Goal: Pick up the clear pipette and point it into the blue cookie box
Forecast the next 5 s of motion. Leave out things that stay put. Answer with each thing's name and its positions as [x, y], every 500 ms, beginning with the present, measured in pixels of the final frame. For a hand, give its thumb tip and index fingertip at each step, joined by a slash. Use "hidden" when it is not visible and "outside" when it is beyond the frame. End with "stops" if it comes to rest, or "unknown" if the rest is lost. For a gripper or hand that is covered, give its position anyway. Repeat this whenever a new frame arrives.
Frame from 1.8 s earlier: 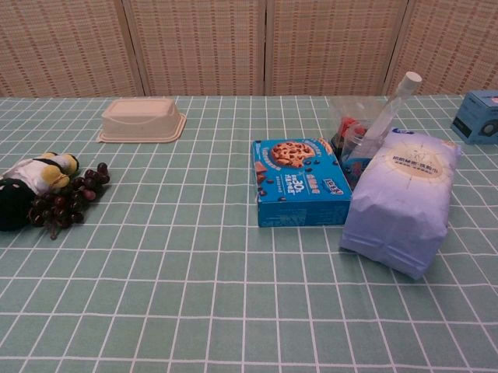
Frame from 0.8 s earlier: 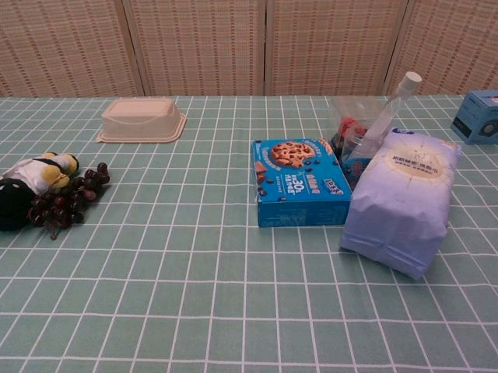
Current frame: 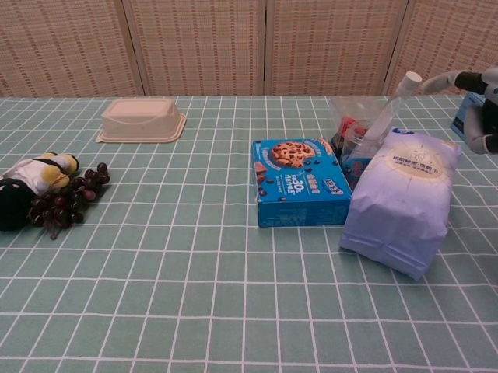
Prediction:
clear tube with white cap: [380, 125] [375, 125] [366, 125] [367, 125] [372, 125] [373, 125] [373, 126] [373, 126] [374, 126] [381, 110] [389, 82]
five-fingered robot hand: [472, 110]/[421, 89] [443, 114]/[403, 94] [417, 113]/[382, 94] [419, 104]/[379, 83] [422, 121]/[397, 76] [406, 128]/[399, 78] [386, 118]/[385, 83] [376, 120]/[378, 97] [374, 122]/[381, 105] [381, 105]/[389, 86] [392, 74]/[403, 52]

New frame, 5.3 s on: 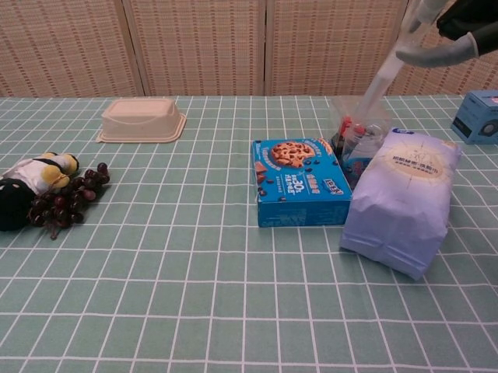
clear tube with white cap: [391, 65] [379, 51] [364, 57] [360, 84] [346, 68] [349, 83] [346, 87] [352, 93] [353, 92] [359, 95] [374, 48]
five-fingered robot hand: [398, 54]/[412, 29] [396, 20]/[413, 0] [385, 22]/[397, 13] [363, 78]/[370, 53] [364, 41]/[373, 17] [358, 67]/[363, 45] [358, 67]/[363, 45] [355, 84]/[361, 61] [358, 80]/[364, 58] [361, 86]/[367, 65] [392, 26]/[399, 17]

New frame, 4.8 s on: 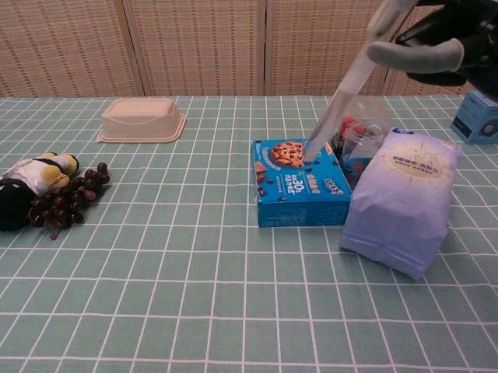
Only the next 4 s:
clear tube with white cap: [356, 74] [398, 22] [421, 25] [409, 47] [398, 63] [386, 88] [373, 110] [368, 117] [363, 123]
five-fingered robot hand: [369, 51]/[374, 33] [420, 0]/[429, 0] [436, 3]/[446, 1] [420, 18]/[429, 9] [402, 41]/[410, 29] [386, 72]/[394, 61] [373, 94]/[380, 85] [370, 101]/[375, 85] [376, 99]/[373, 60]

